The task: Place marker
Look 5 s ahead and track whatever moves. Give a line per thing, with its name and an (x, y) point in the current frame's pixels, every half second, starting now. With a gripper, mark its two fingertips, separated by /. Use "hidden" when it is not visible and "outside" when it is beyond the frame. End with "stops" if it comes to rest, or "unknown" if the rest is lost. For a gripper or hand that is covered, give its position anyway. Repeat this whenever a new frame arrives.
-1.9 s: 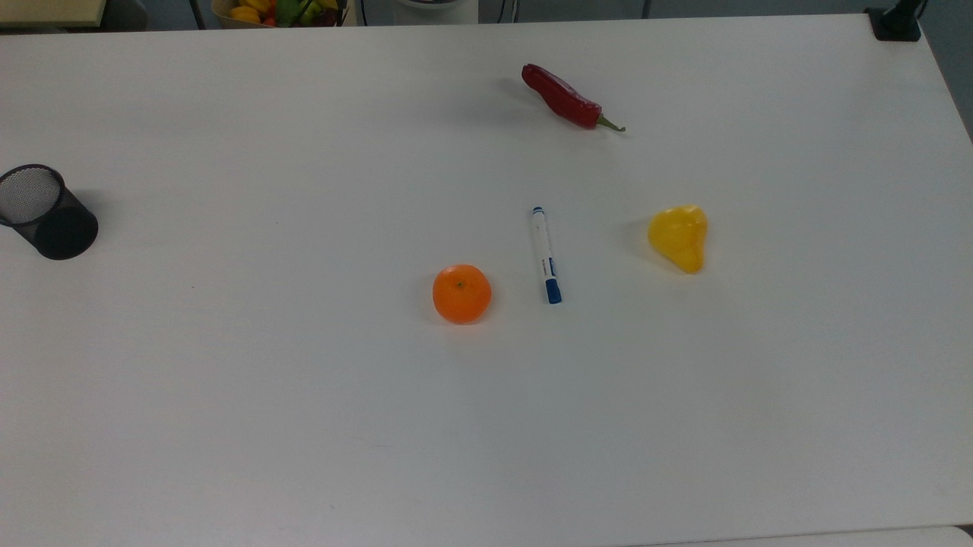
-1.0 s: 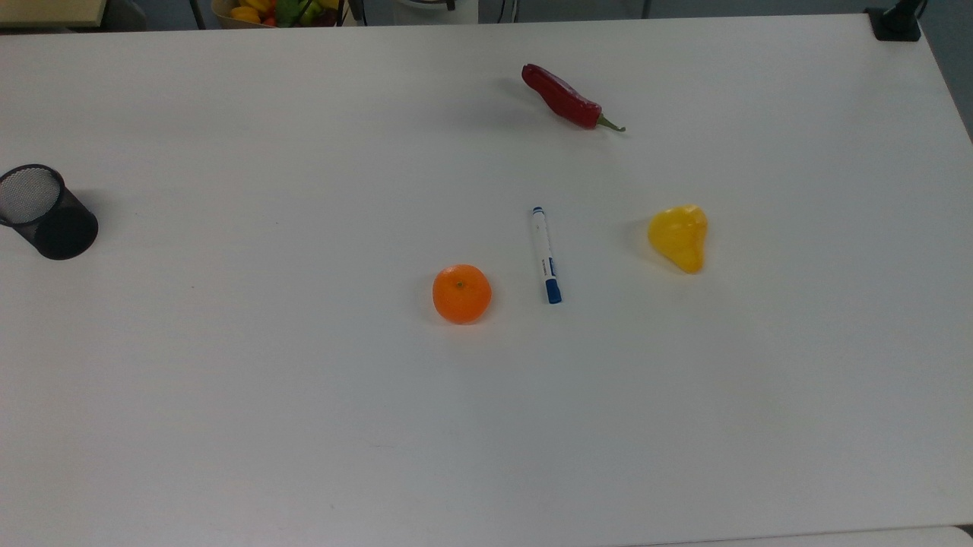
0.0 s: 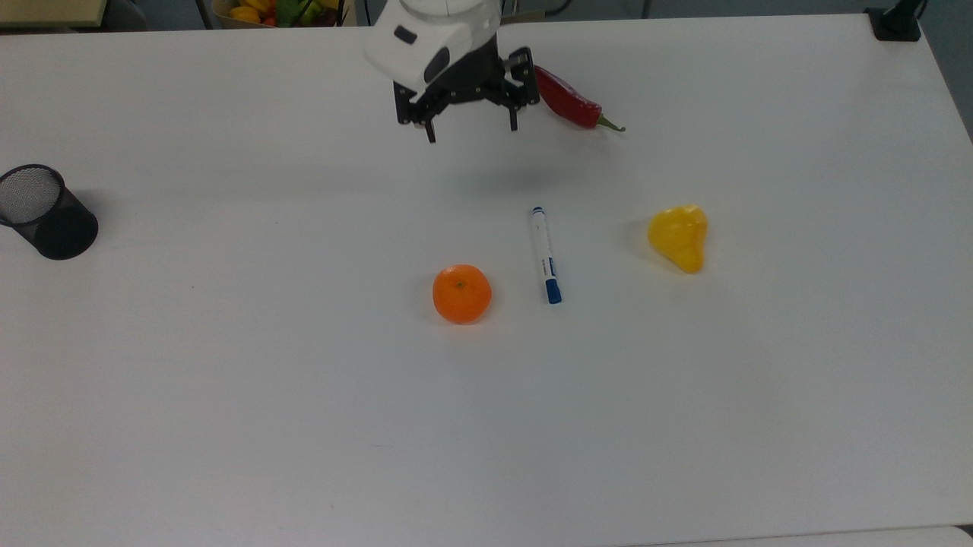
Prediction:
white marker with blue cap: (547, 255) (547, 255) (547, 255) (547, 255) (549, 256) (553, 256) (544, 235) (491, 150) (419, 58) (339, 5) (229, 10)
black two-finger robot gripper: (432, 141)/(514, 129) (462, 193)/(541, 186) (488, 239)/(562, 239) (502, 269)/(572, 273) (519, 283)/(568, 287) (542, 287)/(559, 289) (531, 267)/(549, 269) (480, 185)/(500, 187) (412, 95)/(436, 97) (332, 37)/(355, 39) (200, 37)/(221, 43)

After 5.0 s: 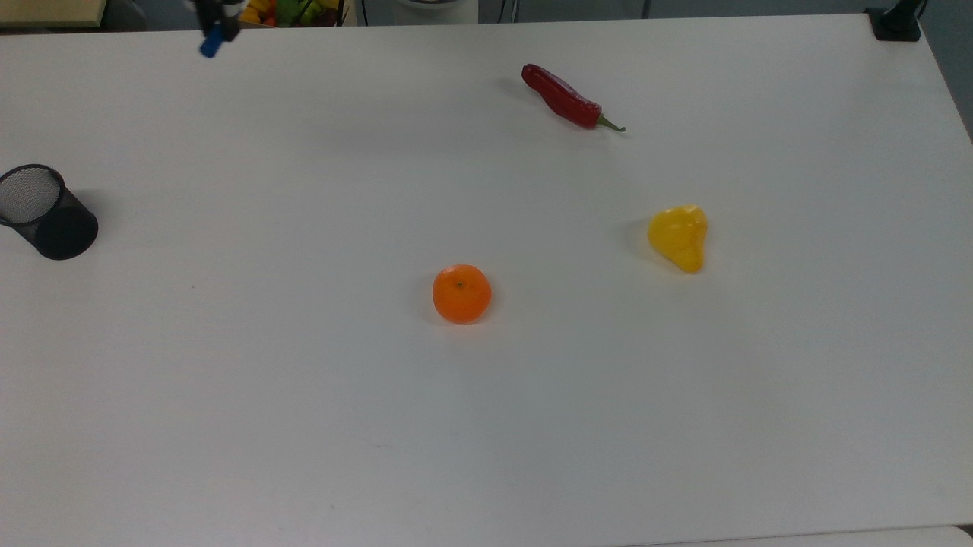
white marker with blue cap: (237, 6) (94, 74) (11, 103) (0, 144) (0, 181) (4, 196) (35, 213) stops
black two-finger robot gripper: (208, 33)/(230, 39) (59, 92)/(75, 99) outside outside (0, 181)/(0, 196) (0, 191)/(0, 206) (0, 168)/(7, 214) (0, 121)/(3, 162) (2, 73)/(38, 109) outside outside

